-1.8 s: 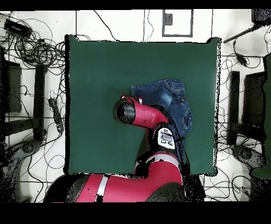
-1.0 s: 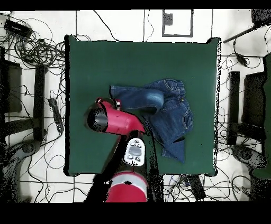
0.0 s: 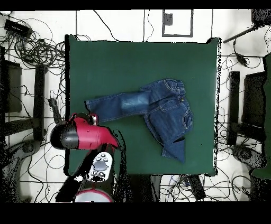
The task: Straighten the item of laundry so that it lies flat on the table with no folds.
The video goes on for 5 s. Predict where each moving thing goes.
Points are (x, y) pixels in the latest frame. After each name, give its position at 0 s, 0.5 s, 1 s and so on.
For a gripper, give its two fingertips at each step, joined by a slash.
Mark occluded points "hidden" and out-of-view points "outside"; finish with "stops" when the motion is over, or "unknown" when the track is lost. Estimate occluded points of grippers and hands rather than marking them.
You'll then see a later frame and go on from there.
blue denim jeans: (150, 113) (145, 114) (138, 115) (140, 115) (144, 114) stops
gripper: (91, 113)/(91, 113) (68, 122)/(68, 122) (57, 128)/(57, 128) (65, 125)/(65, 125) (78, 117)/(79, 117) (95, 115)/(95, 115) (94, 117)/(101, 118) (95, 119)/(95, 119) (99, 117)/(99, 117) (143, 113)/(143, 113) (174, 120)/(174, 120)

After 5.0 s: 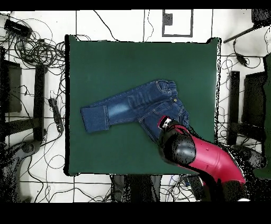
gripper: (174, 120)/(174, 120) (173, 120)/(173, 120) (170, 122)/(177, 125) (184, 133)/(192, 136) (183, 142)/(191, 144) (168, 144)/(176, 144) (162, 145)/(170, 146) (167, 145)/(168, 145) (167, 146)/(168, 146) (167, 152)/(167, 152) (163, 152)/(163, 152)

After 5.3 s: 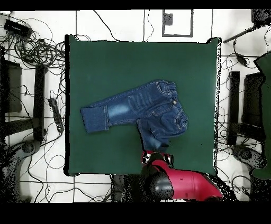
blue denim jeans: (140, 115) (138, 115) (138, 116) (137, 117) (137, 118) stops
gripper: (155, 150)/(156, 150) (140, 149)/(141, 149) (126, 147)/(127, 147) (119, 144)/(119, 144) (110, 145)/(117, 147) (111, 149)/(119, 151) (123, 148)/(131, 151) (142, 153)/(149, 159) (145, 157)/(153, 160) (130, 165)/(139, 167) (126, 180)/(134, 180)

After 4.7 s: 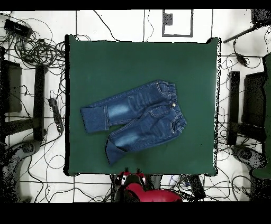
gripper: (128, 169)/(137, 169) (126, 181)/(134, 181) (124, 181)/(132, 180) (122, 180)/(130, 178) (120, 180)/(128, 178) (120, 177)/(127, 175) (120, 174)/(127, 172) (120, 174)/(127, 172) (120, 174)/(127, 172) (119, 175)/(126, 173) (119, 167)/(126, 166)

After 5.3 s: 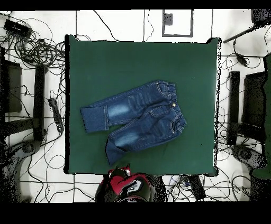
gripper: (119, 166)/(127, 165) (119, 166)/(126, 165) (117, 163)/(124, 162) (116, 156)/(124, 155) (116, 154)/(124, 153) (118, 154)/(118, 154) (118, 154)/(118, 154) (119, 159)/(120, 159) (114, 161)/(114, 161) (121, 162)/(121, 162) (131, 163)/(131, 163)

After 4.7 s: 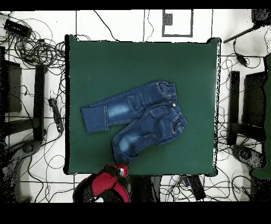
blue denim jeans: (137, 119) (138, 119) (138, 120) (138, 121) (138, 120) (138, 117) (138, 116) (138, 115) (138, 114) (139, 113) (140, 112)
gripper: (125, 162)/(125, 162) (132, 162)/(132, 162) (132, 163)/(132, 163) (133, 168)/(133, 168) (128, 160)/(128, 160) (129, 153)/(129, 153) (128, 146)/(128, 146) (123, 141)/(123, 141) (116, 134)/(116, 134) (117, 126)/(117, 126) (132, 118)/(132, 118)

